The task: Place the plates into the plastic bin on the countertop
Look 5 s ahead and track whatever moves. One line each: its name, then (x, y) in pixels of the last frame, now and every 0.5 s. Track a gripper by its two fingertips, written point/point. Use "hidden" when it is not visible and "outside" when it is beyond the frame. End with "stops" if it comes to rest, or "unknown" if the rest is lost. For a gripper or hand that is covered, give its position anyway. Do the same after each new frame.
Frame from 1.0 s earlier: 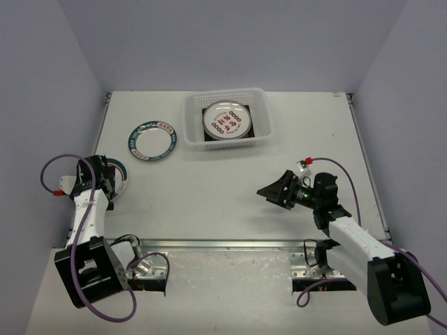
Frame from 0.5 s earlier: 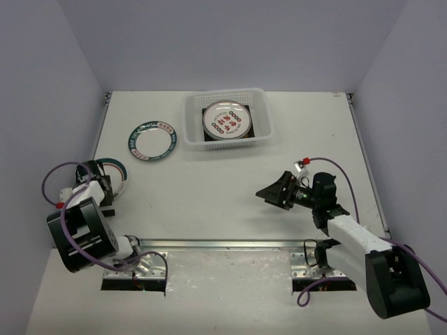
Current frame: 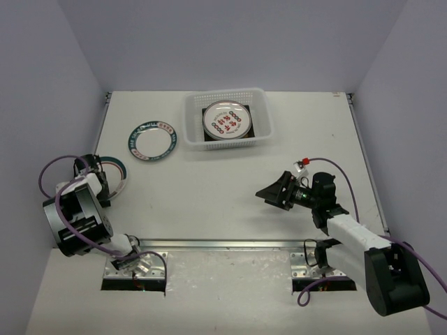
white plate with green and red rim: (103, 178) (103, 170) (108, 159) (137, 111) (226, 104) (225, 113) (227, 118) stops
white plate with lettered green rim: (152, 141) (152, 141) (152, 141) (152, 141) (152, 141) (152, 141) (152, 141) (152, 141) (152, 141) (152, 139) (152, 104)
robot's left gripper: (104, 203)/(102, 186) (102, 187)/(102, 187) (96, 178)/(96, 178) (117, 130)/(117, 130) (204, 109)/(204, 109) (201, 112)/(209, 106) (182, 109)/(200, 99) (121, 164)/(129, 143) (132, 163)/(137, 149) (137, 155)/(137, 155) (128, 137)/(128, 137)
robot's right gripper: (256, 194)/(264, 200) (256, 194)/(263, 200) (256, 194)/(264, 200) (260, 188)/(267, 194) (269, 183)/(278, 189) (270, 184)/(279, 189) (270, 184)/(279, 190) (269, 185)/(278, 190) (268, 186)/(277, 191) (270, 184)/(279, 188) (271, 185)/(280, 189)

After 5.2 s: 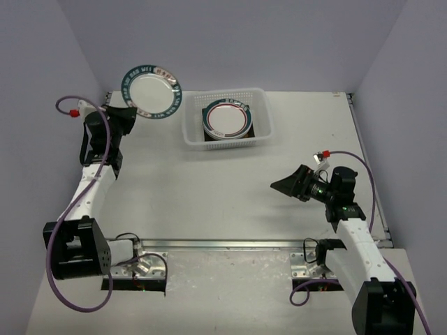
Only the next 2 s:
white plate with lettered green rim: (152, 91) (223, 111) (226, 117) stops
robot's left gripper: (135, 110)/(135, 110) (199, 110)/(199, 110) (195, 113)/(209, 103) (169, 122)/(190, 115) (139, 161)/(164, 158)
robot's right gripper: (271, 185)/(281, 189) (273, 185)/(283, 189) (273, 185)/(284, 190) (282, 185)/(298, 190) (296, 168)/(319, 168)

